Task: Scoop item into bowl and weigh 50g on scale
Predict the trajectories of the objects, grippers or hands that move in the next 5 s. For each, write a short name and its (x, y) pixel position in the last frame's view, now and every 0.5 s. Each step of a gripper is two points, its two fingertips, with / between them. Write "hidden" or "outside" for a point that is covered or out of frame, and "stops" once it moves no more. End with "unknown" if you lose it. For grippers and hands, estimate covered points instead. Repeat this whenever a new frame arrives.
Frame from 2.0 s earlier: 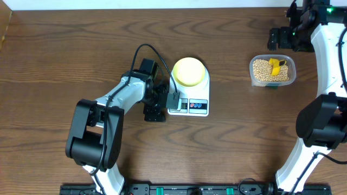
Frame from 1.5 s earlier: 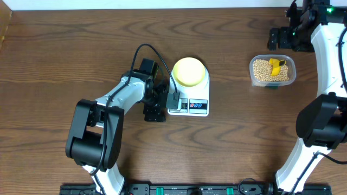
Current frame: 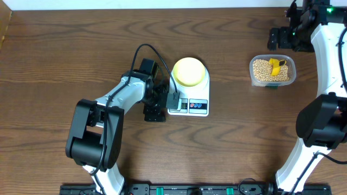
robot's left gripper: (169, 99)/(164, 121) (168, 99)/(165, 121) (170, 100)/(166, 123) (169, 94)/(165, 118) (170, 93)/(166, 116) (171, 90)/(166, 113) stops
robot's right gripper: (269, 45)/(296, 47) (269, 45)/(296, 47) (269, 45)/(296, 47) (269, 45)/(296, 47) (269, 45)/(296, 47) (269, 45)/(296, 47) (269, 45)/(296, 47) (269, 45)/(296, 47) (269, 45)/(296, 47) (269, 45)/(296, 47) (268, 57)/(295, 59)

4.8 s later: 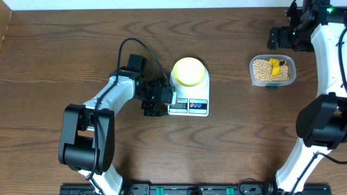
robot's right gripper: (269, 45)/(296, 47) (270, 62)/(293, 64) (279, 61)/(279, 61) (270, 52)/(289, 54) (268, 49)/(293, 54) (283, 47)/(288, 48) (274, 53)/(281, 54) (269, 48)/(291, 50) (277, 57)/(279, 57) (277, 64)/(277, 64) (278, 64)/(278, 64)

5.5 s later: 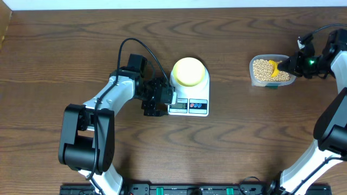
yellow measuring scoop: (277, 68) (278, 68) (280, 67) (284, 62) (285, 58) (282, 54) (280, 49) (254, 52) (213, 58) (202, 61) (198, 61)
robot's right gripper: (278, 66)/(278, 66) (280, 70)/(280, 70) (289, 67)/(289, 67) (297, 63)/(297, 63) (297, 60)/(297, 60) (298, 56)/(298, 56) (298, 54)/(298, 54) (270, 52)/(270, 52) (226, 60)/(226, 60) (213, 64)/(213, 64) (211, 61)/(211, 61)

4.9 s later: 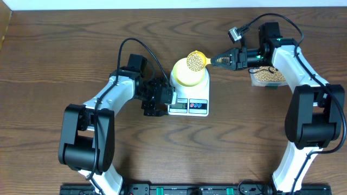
yellow measuring scoop: (199, 61) (196, 62) (192, 67) (191, 67) (190, 67) (190, 68) (189, 69) (190, 75) (207, 50) (254, 57) (290, 64)
robot's right gripper: (212, 61)/(212, 61) (206, 62)/(206, 62) (200, 65)/(200, 65) (199, 64)/(199, 64) (191, 68)/(191, 68) (191, 67)/(191, 67) (193, 72)/(193, 72) (194, 77)/(194, 77) (211, 50)/(211, 50) (274, 56)/(274, 56) (289, 58)/(289, 58)

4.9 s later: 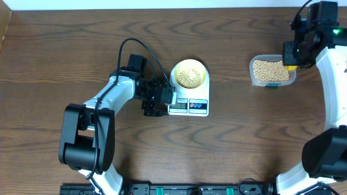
yellow measuring scoop: (292, 63) (286, 70) (286, 72) (286, 71) (284, 69) (278, 69) (284, 67) (289, 64) (298, 62) (307, 59) (316, 56)
robot's right gripper: (290, 57)/(290, 57) (286, 67)/(286, 67) (284, 68)/(284, 68) (285, 67)/(285, 67) (286, 68)/(286, 68) (276, 70)/(276, 70) (283, 69)/(283, 69) (298, 67)/(298, 67) (298, 64)/(298, 64) (314, 61)/(314, 61) (329, 62)/(329, 62)

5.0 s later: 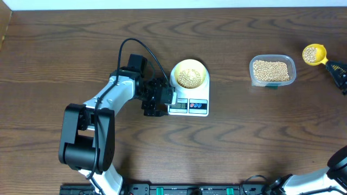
yellow measuring scoop: (316, 56) (308, 54) (276, 49) (245, 47) (218, 53) (207, 57) (202, 59) (199, 61) (200, 62) (198, 61) (192, 61)
robot's right gripper: (329, 62)/(329, 62) (320, 60)/(320, 60) (289, 51)/(289, 51) (253, 49)/(253, 49) (226, 55)/(226, 55) (216, 58)/(216, 58) (209, 61)/(209, 61) (208, 63)/(208, 63) (205, 65)/(205, 65) (203, 62)/(203, 62) (196, 65)/(196, 65)

